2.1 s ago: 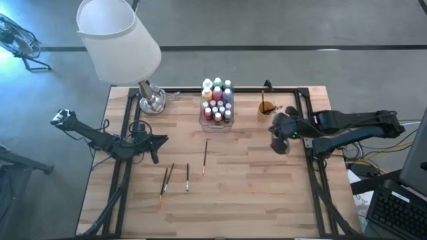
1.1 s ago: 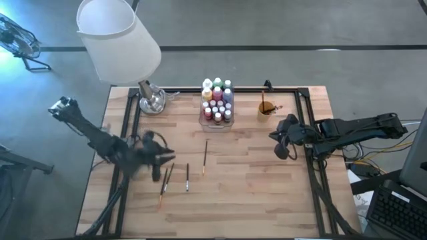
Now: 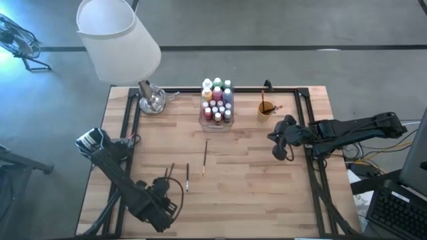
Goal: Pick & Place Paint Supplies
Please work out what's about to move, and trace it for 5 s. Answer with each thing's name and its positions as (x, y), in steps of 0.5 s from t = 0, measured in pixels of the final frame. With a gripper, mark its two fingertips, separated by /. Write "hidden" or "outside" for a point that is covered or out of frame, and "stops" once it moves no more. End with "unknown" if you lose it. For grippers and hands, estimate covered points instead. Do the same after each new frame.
long paintbrush with orange bristles: (163, 189) (163, 189) (163, 189) (163, 189) (163, 188) (164, 184) (171, 170) (200, 150) (214, 146) (225, 146) (230, 147)
thin paintbrush with silver ferrule: (169, 178) (169, 178) (169, 178) (169, 178) (171, 179) (181, 182) stops
robot's left gripper: (157, 196)/(164, 201) (159, 200)/(166, 204) (157, 202)/(164, 206) (155, 199)/(162, 203) (157, 200)/(160, 202) (156, 199)/(156, 199) (162, 182)/(162, 182) (193, 159)/(193, 159) (216, 153)/(217, 153) (221, 155)/(221, 155) (222, 159)/(222, 159)
robot's right gripper: (267, 137)/(268, 136) (266, 138)/(267, 137) (266, 138)/(267, 136) (266, 138)/(267, 137) (266, 139)/(267, 136) (267, 139)/(267, 137) (259, 146)/(259, 144) (248, 158)/(247, 156) (248, 149)/(249, 146) (237, 155)/(237, 152) (230, 157)/(229, 155)

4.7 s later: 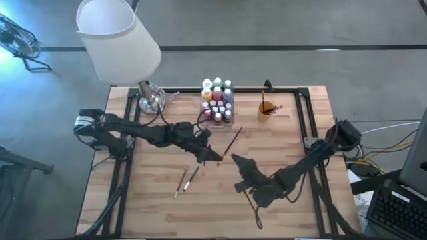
long paintbrush with orange bristles: (230, 146) (230, 148) (230, 149) (230, 151) (230, 151) (242, 136) (254, 121) (266, 107) (269, 100) stops
robot's left gripper: (222, 158)/(222, 158) (222, 161)/(222, 162) (222, 162)/(222, 162) (222, 162)/(222, 162) (222, 160)/(222, 162) (216, 143)/(215, 149) (212, 126)/(213, 133) (205, 126)/(206, 134) stops
robot's right gripper: (233, 156)/(233, 154) (228, 158)/(227, 157) (226, 156)/(225, 155) (224, 154)/(224, 154) (224, 154)/(224, 154) (231, 153)/(232, 153) (247, 133)/(248, 132) (258, 104)/(258, 103) (266, 93)/(267, 93) (269, 90)/(270, 89) (264, 94)/(265, 94)

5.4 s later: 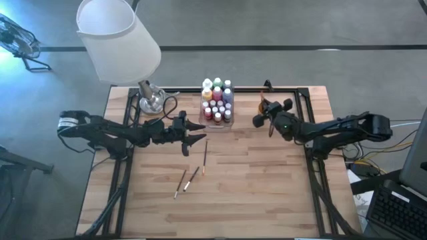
robot's left gripper: (205, 126)/(206, 133) (205, 126)/(206, 133) (205, 126)/(206, 134) (205, 132)/(206, 139) (191, 145)/(194, 152) (187, 161)/(190, 169) (183, 177)/(186, 183) (176, 192)/(180, 195) (172, 190)/(177, 193) (175, 191)/(179, 194) (172, 192)/(179, 197)
robot's right gripper: (262, 100)/(263, 99) (260, 102)/(261, 102) (258, 102)/(263, 99) (254, 100)/(260, 95) (249, 118)/(253, 111) (248, 124)/(252, 116) stops

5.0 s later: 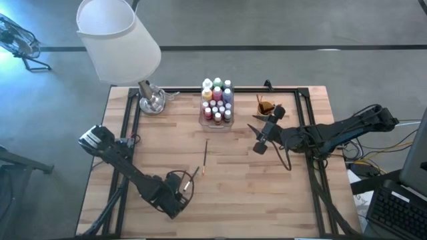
robot's left gripper: (172, 192)/(179, 197) (172, 195)/(179, 200) (172, 197)/(178, 203) (170, 198)/(177, 203) (172, 195)/(176, 198) (173, 193)/(175, 194) (173, 194)/(175, 196) (171, 197)/(174, 199) (168, 199)/(171, 202) (169, 197)/(172, 200) (170, 195)/(173, 198)

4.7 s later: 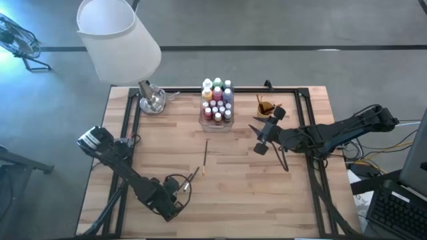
thin paintbrush with silver ferrule: (182, 185) (182, 185) (183, 182) (183, 180) (185, 176) (210, 170) (221, 163) (225, 160) (226, 160) (227, 160) (241, 142)
robot's left gripper: (169, 196)/(172, 199) (170, 194)/(173, 197) (172, 195)/(172, 195) (172, 193)/(172, 193) (176, 186)/(176, 186) (201, 182)/(201, 182) (213, 171)/(213, 171) (216, 173)/(216, 173) (216, 174)/(216, 174) (216, 174)/(216, 175) (213, 168)/(212, 176)
robot's right gripper: (249, 124)/(253, 118) (249, 124)/(253, 118) (250, 123)/(253, 118) (248, 128)/(251, 122) (243, 149)/(243, 142) (239, 164)/(239, 161) (228, 169)/(227, 168) (224, 167)/(221, 167) (221, 164)/(219, 163) (220, 162)/(220, 162) (226, 153)/(226, 153)

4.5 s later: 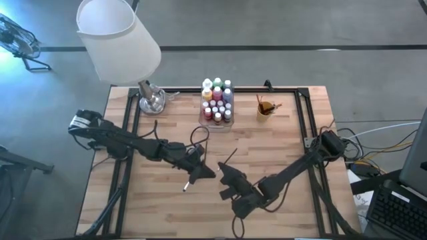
thin paintbrush with silver ferrule: (227, 160) (241, 142) (256, 125) (265, 112) (265, 106) (265, 105) (263, 107) stops
robot's left gripper: (216, 174)/(216, 175) (213, 168)/(212, 176) (211, 145)/(214, 155) (213, 135)/(217, 145) (213, 136)/(216, 145) (213, 136)/(216, 145) (213, 136)/(216, 145) (213, 136)/(216, 145) (213, 136)/(216, 146) (206, 146)/(209, 155) (190, 172)/(194, 181)
robot's right gripper: (220, 162)/(220, 162) (226, 153)/(226, 153) (246, 126)/(246, 126) (264, 101)/(265, 100) (262, 95)/(262, 95) (260, 99)/(260, 99) (257, 102)/(257, 102) (257, 102)/(257, 102) (257, 102)/(260, 100) (251, 100)/(257, 94) (258, 104)/(262, 98)

